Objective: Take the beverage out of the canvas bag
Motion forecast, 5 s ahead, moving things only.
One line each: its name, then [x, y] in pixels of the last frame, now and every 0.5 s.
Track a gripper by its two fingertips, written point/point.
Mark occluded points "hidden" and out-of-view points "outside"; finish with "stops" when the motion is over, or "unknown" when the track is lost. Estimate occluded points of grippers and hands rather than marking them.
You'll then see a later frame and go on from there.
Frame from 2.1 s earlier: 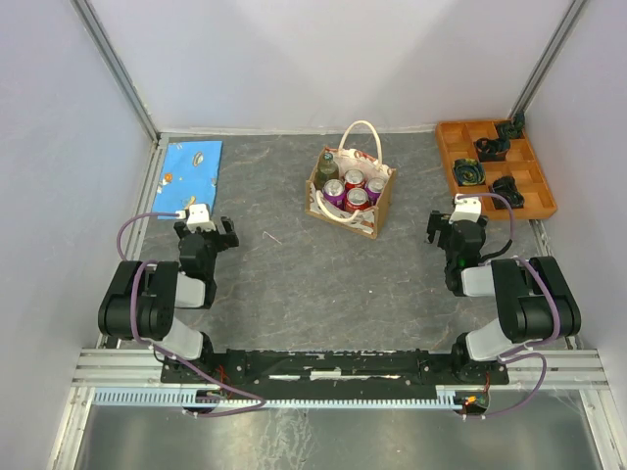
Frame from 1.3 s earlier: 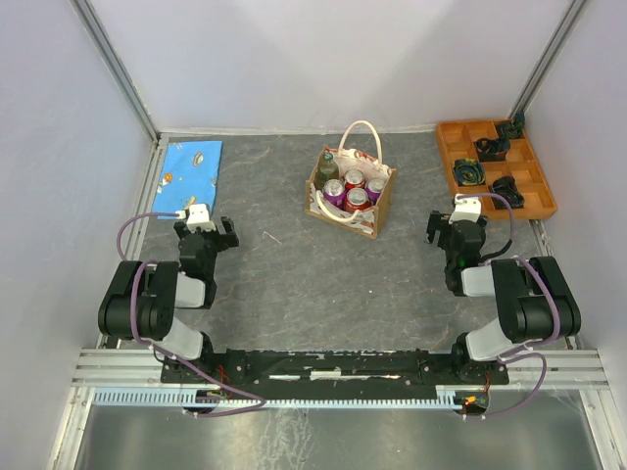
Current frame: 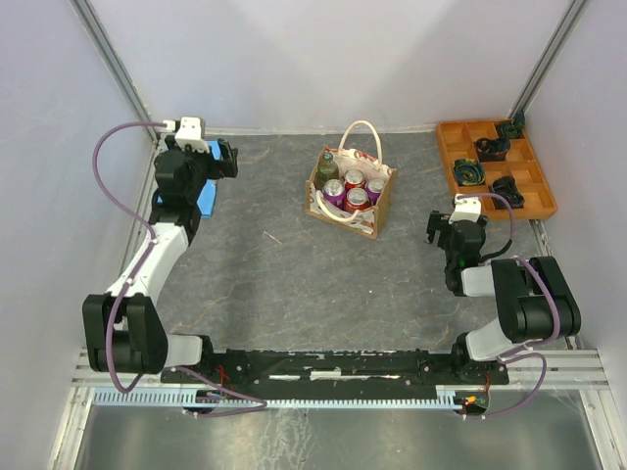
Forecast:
robot's left gripper: [202, 146]/[235, 149] [216, 144]/[247, 146] [291, 136]/[291, 136] [319, 134]/[337, 143] [331, 146]/[345, 152] [331, 149]/[344, 153] [324, 149]/[343, 156] [327, 150]/[342, 155] [327, 155]/[343, 161] [329, 155]/[344, 160] [323, 153]/[342, 160]

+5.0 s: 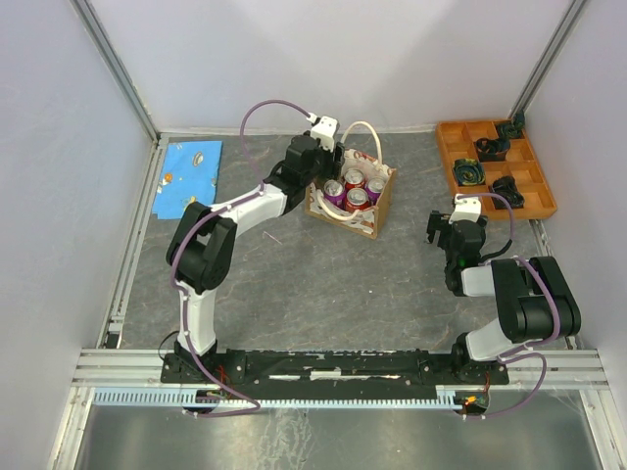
clear glass bottle: [326, 172] [326, 172] [326, 172] [326, 170] [317, 150] [260, 123] [267, 172] [272, 180] [275, 181] stops
robot's left gripper: [324, 153]/[343, 160] [322, 156]/[336, 161] [328, 158]/[336, 161] [327, 156]/[334, 159] [321, 123]/[330, 127] [238, 92]/[249, 94] [256, 148]/[265, 150] [267, 158]/[275, 159] [271, 161]/[280, 163] [263, 150]/[292, 157] [303, 95]/[328, 115]

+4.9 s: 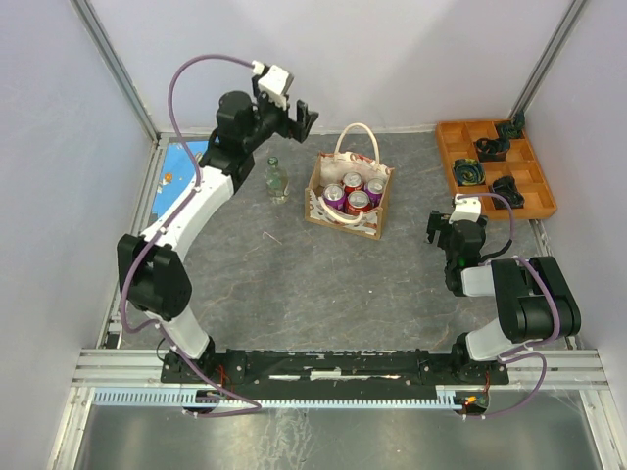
purple soda can: [334, 199] [334, 199] [334, 199] [334, 199] [334, 199] [334, 199] [334, 199] [333, 178] [318, 142] [250, 145] [240, 164]
robot's left gripper: [292, 98]/[319, 115] [326, 152]/[343, 172] [323, 166]/[338, 187] [329, 171]/[343, 194] [325, 178]/[339, 201] [327, 189]/[340, 209] [330, 192]/[340, 209] [332, 167]/[344, 185] [315, 127]/[333, 147] [222, 120]/[248, 129] [231, 174]/[255, 176]

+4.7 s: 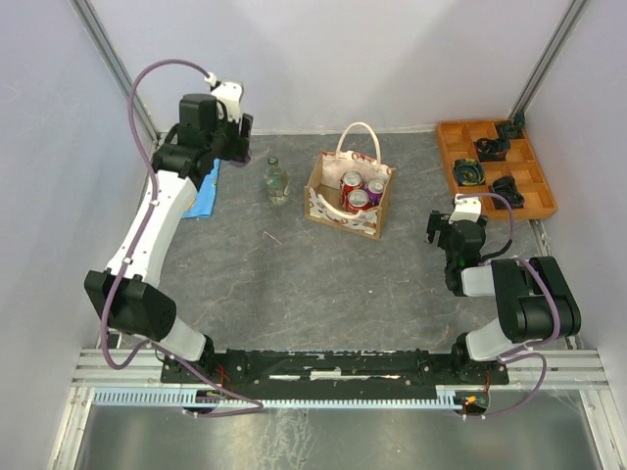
purple soda can: [237, 148] [241, 172] [244, 195] stops
robot's left gripper: [221, 138]/[247, 144] [232, 176]/[255, 177] [230, 188]/[252, 187] [232, 184]/[254, 183] [227, 182]/[256, 181] [237, 133]/[271, 135] [333, 146]/[359, 161] [344, 173]/[368, 190] [347, 190]/[372, 207] [344, 195]/[369, 210] [348, 200]/[367, 211]

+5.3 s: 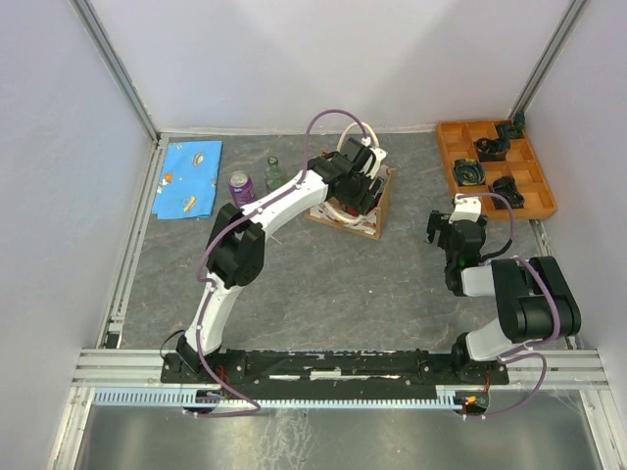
red cola can: [358, 205] [359, 192] [344, 152] [322, 170] [299, 189] [280, 207] stops
robot's left gripper: [349, 200]/[368, 212] [353, 185]/[371, 198] [326, 130]/[350, 145] [247, 162]/[273, 170] [263, 199]/[286, 205] [269, 198]/[291, 203] [266, 202]/[288, 206] [260, 200]/[289, 204] [273, 105]/[307, 116] [330, 150]/[352, 167] [336, 161]/[356, 179]

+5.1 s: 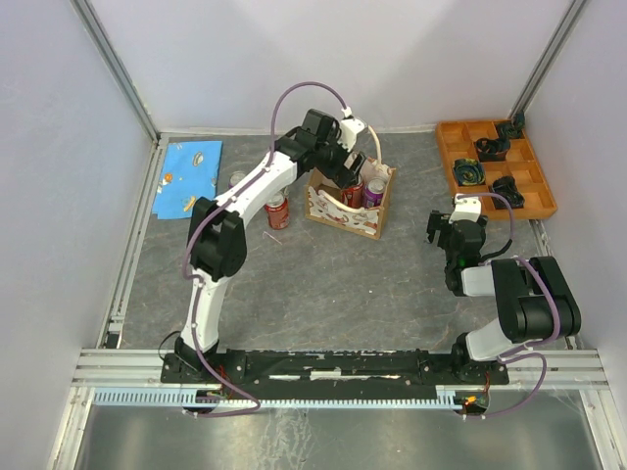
red cola can: [352, 188] [352, 188] [352, 188] [352, 188] [352, 190] [352, 190] [346, 186] [347, 154] [297, 137] [246, 191] [235, 202]
robot's left gripper: [338, 165]/[357, 183] [344, 176]/[361, 194] [342, 186]/[359, 204] [343, 186]/[358, 202] [341, 175]/[358, 193] [344, 177]/[358, 191] [340, 175]/[354, 189] [338, 140]/[355, 155] [281, 117]/[307, 130] [224, 182]/[250, 186] [219, 197]/[243, 196]

